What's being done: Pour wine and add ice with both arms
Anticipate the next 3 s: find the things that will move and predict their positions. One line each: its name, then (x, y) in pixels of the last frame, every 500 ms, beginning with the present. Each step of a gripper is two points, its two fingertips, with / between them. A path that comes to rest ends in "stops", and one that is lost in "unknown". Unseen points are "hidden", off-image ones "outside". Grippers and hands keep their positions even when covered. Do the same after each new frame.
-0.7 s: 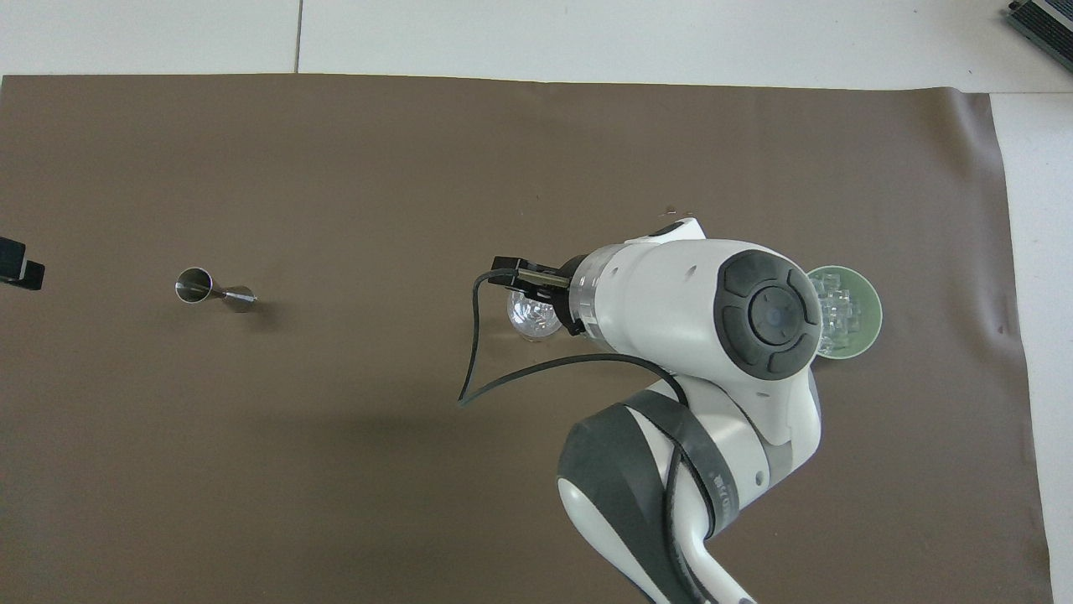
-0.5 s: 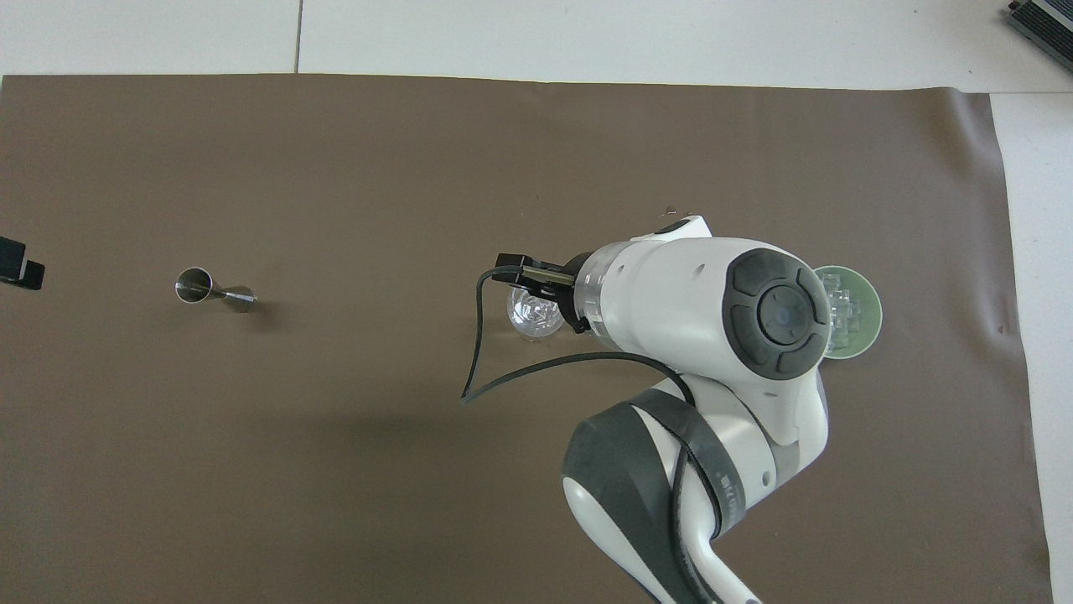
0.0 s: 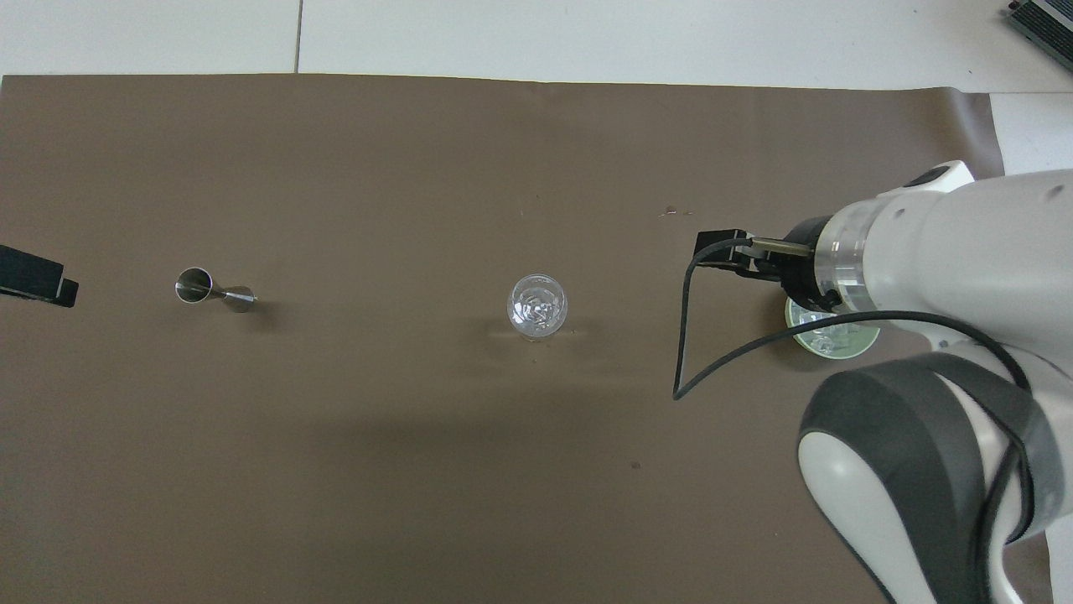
robot's right gripper: (776, 274)/(699, 255) (877, 287)/(795, 270) (992, 305)/(904, 289) (1029, 295)/(935, 283) (1026, 296)/(933, 285) (1021, 309)/(929, 298) unknown

